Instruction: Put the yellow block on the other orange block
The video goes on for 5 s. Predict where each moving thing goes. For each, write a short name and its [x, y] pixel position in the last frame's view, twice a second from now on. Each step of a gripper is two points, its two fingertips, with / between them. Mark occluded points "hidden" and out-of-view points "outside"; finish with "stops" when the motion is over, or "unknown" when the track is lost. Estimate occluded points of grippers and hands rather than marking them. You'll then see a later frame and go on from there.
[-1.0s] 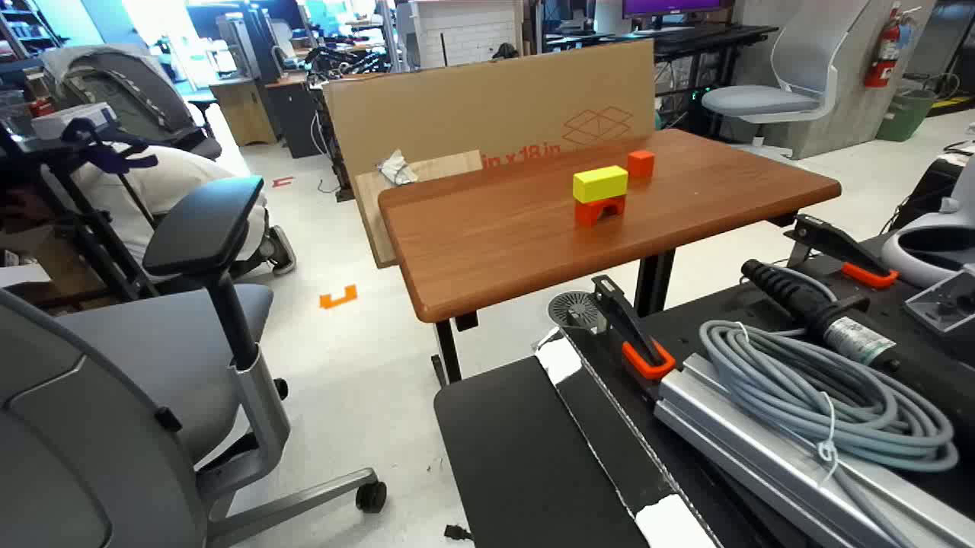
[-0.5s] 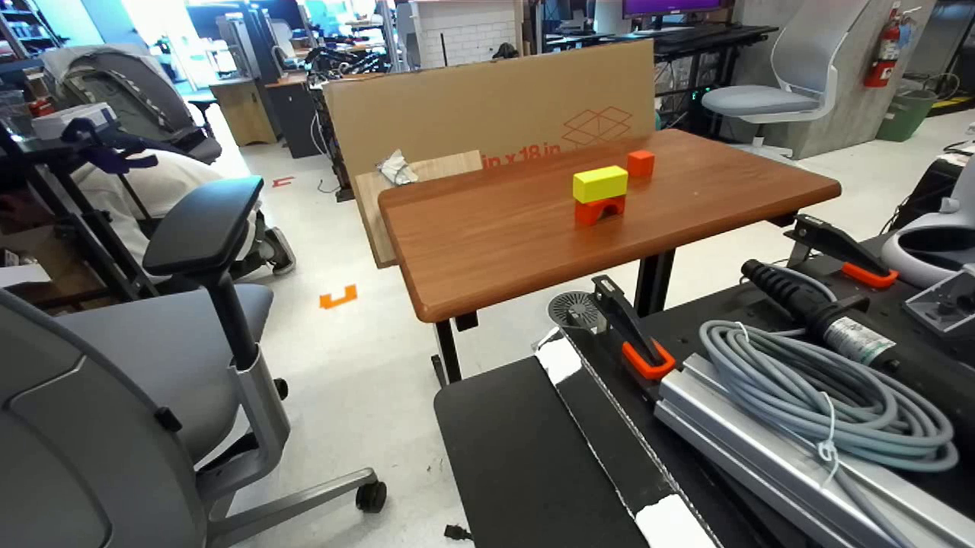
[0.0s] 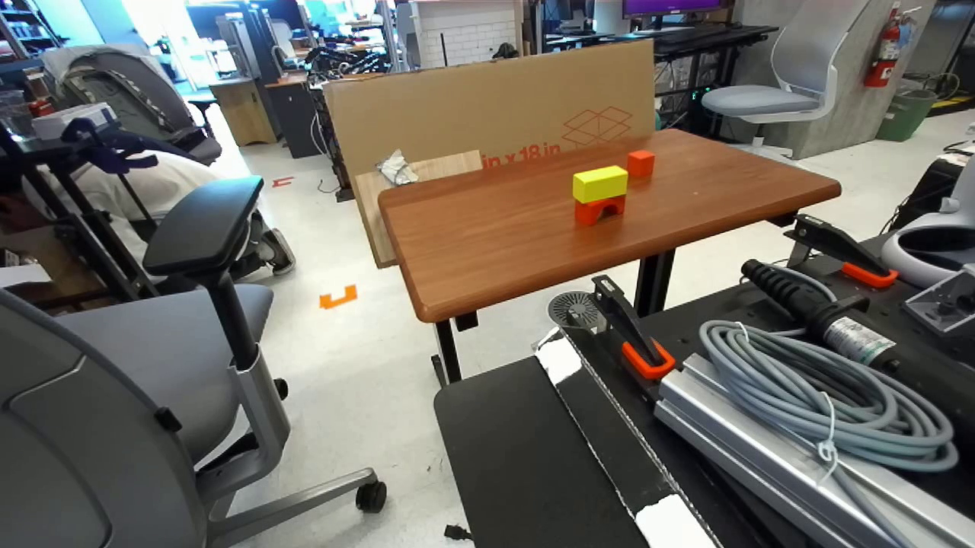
yellow block: [600, 184] [600, 184] [600, 184] [600, 184] [600, 184] [600, 184] [602, 180] [620, 162] [683, 125] [676, 117] [654, 129]
gripper: outside outside [698, 15]/[630, 17] [673, 99]/[608, 109] [642, 144]/[581, 155] [630, 166]/[570, 182] [615, 184]/[574, 196] [638, 164]/[598, 173] [706, 130]/[666, 135] [692, 120]/[657, 129] [659, 133]/[629, 141]

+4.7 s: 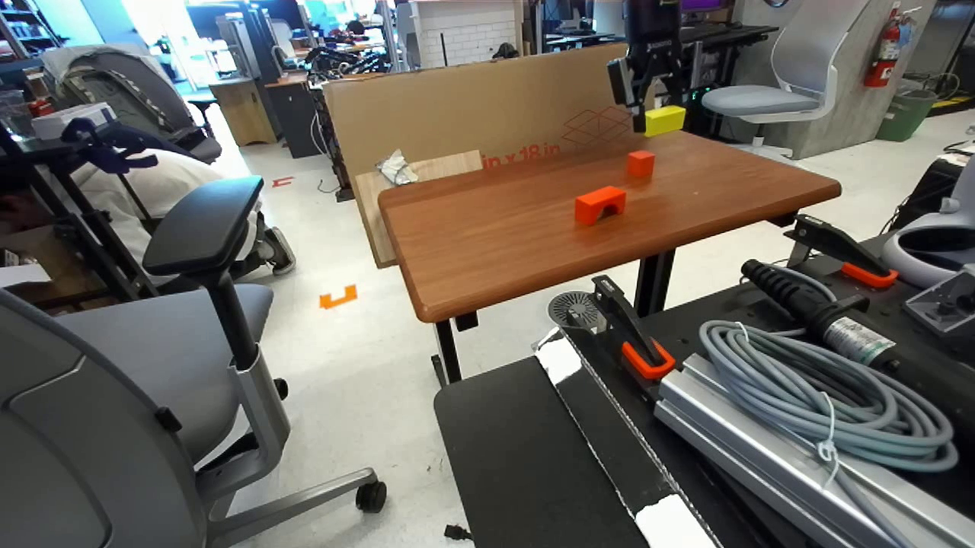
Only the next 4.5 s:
yellow block: [663, 120] [646, 137] [647, 135] [650, 134] [653, 139] [649, 139] [641, 143] stops
gripper: [674, 124]/[642, 134] [653, 143]/[625, 149] [659, 148]/[629, 153] [660, 137]/[628, 143] [666, 144]/[633, 152] [663, 142]/[631, 152] [653, 146]/[621, 156] [651, 147]/[619, 157] [660, 138]/[614, 152] [642, 64]/[594, 77]

